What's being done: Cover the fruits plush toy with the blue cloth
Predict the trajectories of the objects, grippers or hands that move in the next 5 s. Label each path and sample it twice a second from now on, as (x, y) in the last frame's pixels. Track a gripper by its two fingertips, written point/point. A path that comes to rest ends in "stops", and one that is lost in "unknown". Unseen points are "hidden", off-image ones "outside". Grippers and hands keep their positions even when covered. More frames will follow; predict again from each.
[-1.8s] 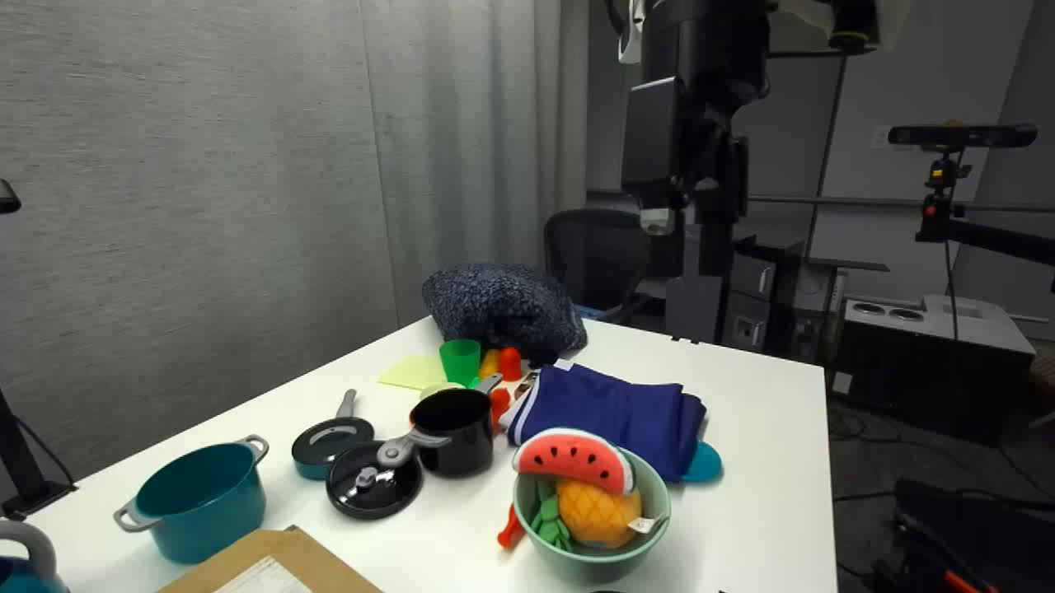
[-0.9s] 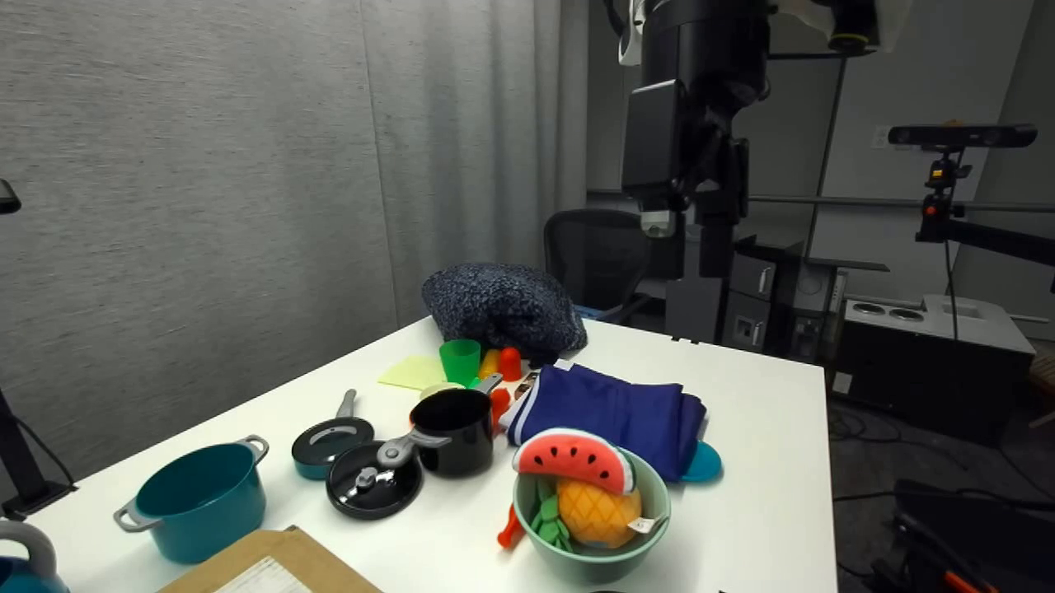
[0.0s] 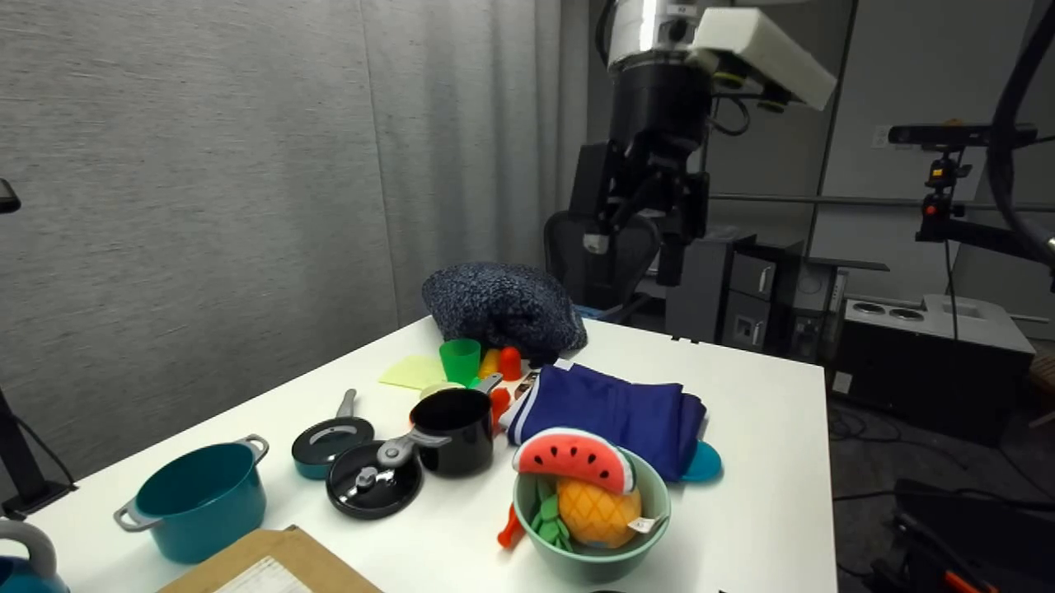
gripper: (667, 285)/(604, 285) (663, 301)/(608, 306) (683, 331)/(628, 340) (714, 339)/(662, 354) (726, 324)/(679, 347) (723, 325)/(676, 347) (654, 339)/(610, 351) (654, 358)/(616, 374) (650, 377)/(613, 394) (641, 381)/(619, 389) (639, 372)/(636, 373)

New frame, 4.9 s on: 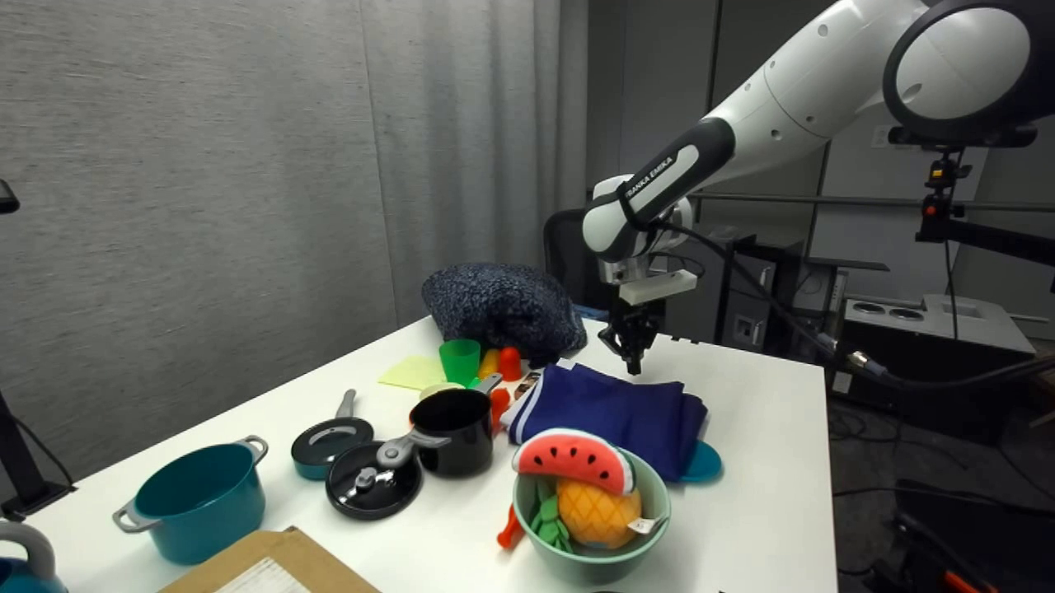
blue cloth: (608, 418) (608, 418) (608, 418) (608, 418) (608, 418) (608, 418) (612, 417) (615, 412) (622, 403) (630, 394) (637, 389)
gripper: (637, 372)/(634, 373) (666, 364)/(645, 371) (660, 372)/(620, 377) (641, 381)/(601, 389) (635, 385)/(598, 399) (645, 377)/(610, 393) (645, 390)/(621, 401) (640, 390)/(637, 391) (639, 376)/(636, 378) (644, 344)/(642, 345) (651, 335)/(650, 337)

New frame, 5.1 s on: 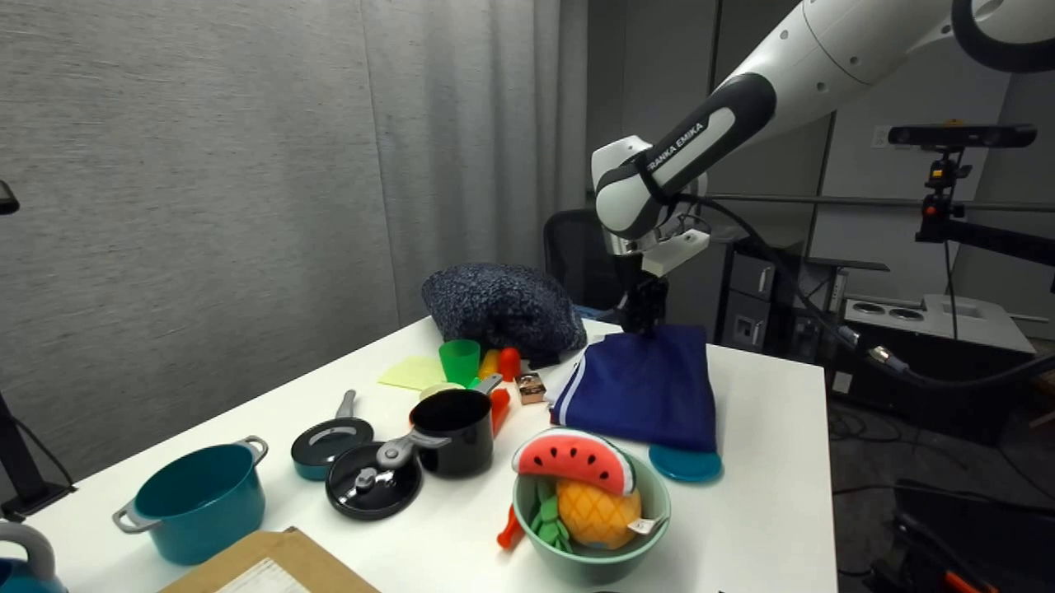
blue cloth: (638, 389) (638, 401) (638, 402) (638, 402) (638, 402) (637, 403) (635, 405) (633, 406) (630, 407) (625, 410) (623, 412)
gripper: (652, 337)/(650, 339) (668, 348)/(650, 363) (671, 349)/(638, 367) (662, 364)/(624, 380) (667, 352)/(629, 368) (682, 347)/(646, 364) (673, 367)/(637, 383) (655, 378)/(639, 385) (639, 381)/(635, 383) (620, 368)/(612, 372) (655, 350)/(625, 364)

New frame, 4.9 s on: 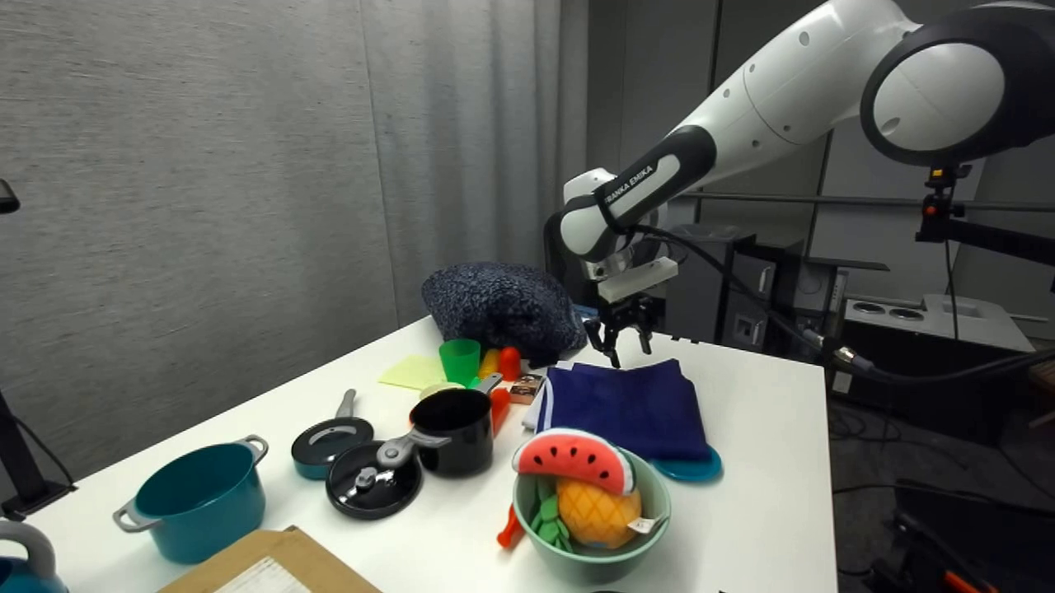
gripper: (648, 352)/(620, 365) (696, 346)/(662, 361) (711, 340)/(679, 351) (656, 368)/(616, 373) (614, 393)/(572, 402) (611, 366)/(575, 381) (623, 358)/(590, 374) (623, 358)/(589, 375) (615, 355)/(581, 371) (604, 376)/(573, 391) (617, 360)/(586, 372)

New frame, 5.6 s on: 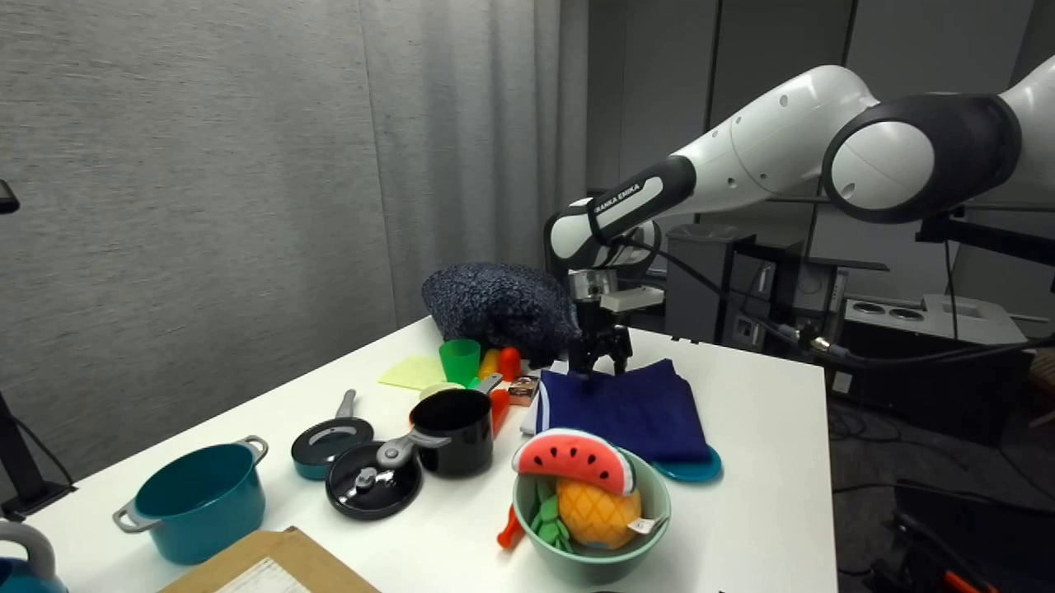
blue cloth: (620, 413) (620, 415) (620, 415) (620, 415) (620, 415) (620, 414) (618, 412) (593, 407) (571, 402) (563, 396) (555, 383)
gripper: (622, 381)/(592, 392) (625, 388)/(595, 399) (630, 368)/(601, 378) (643, 369)/(614, 378) (650, 372)/(624, 380) (643, 383)/(626, 389) (630, 388)/(628, 388) (568, 374)/(567, 374) (522, 388)/(522, 388) (491, 372)/(490, 373) (518, 310)/(517, 310)

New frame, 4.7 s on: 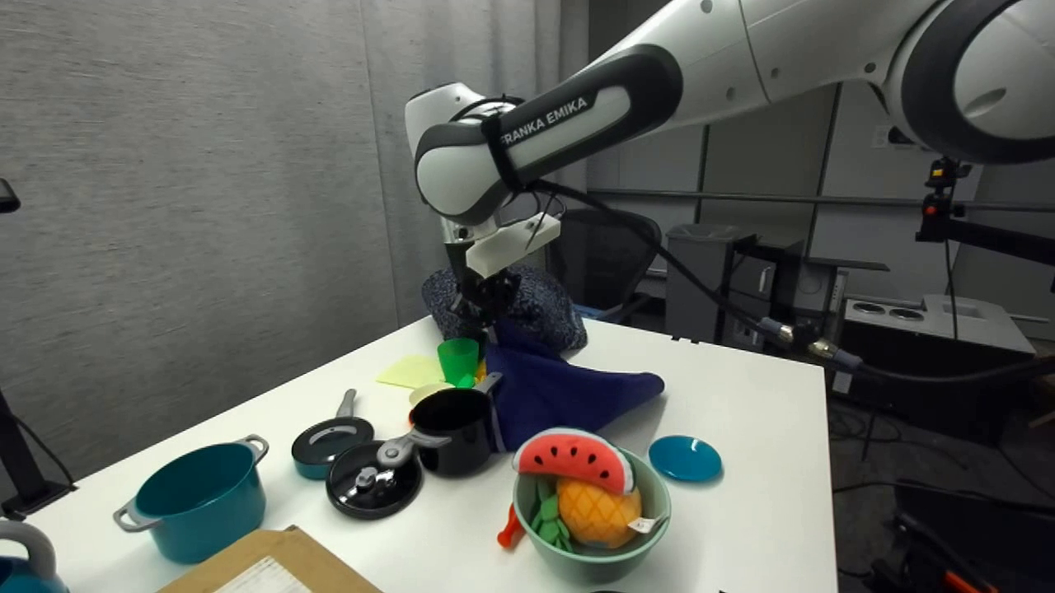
blue cloth: (559, 394) (559, 378) (565, 377) (566, 386) (564, 401) (562, 416) (565, 425) (568, 435) (562, 435) (555, 430) (551, 427)
gripper: (500, 340)/(500, 341) (536, 295)/(536, 296) (568, 298)/(568, 299) (564, 296)/(564, 297) (507, 319)/(507, 319) (452, 400)/(451, 400) (469, 481)/(468, 482) (483, 518)/(483, 519) (490, 492)/(492, 496) (456, 435)/(470, 472) (417, 411)/(425, 471)

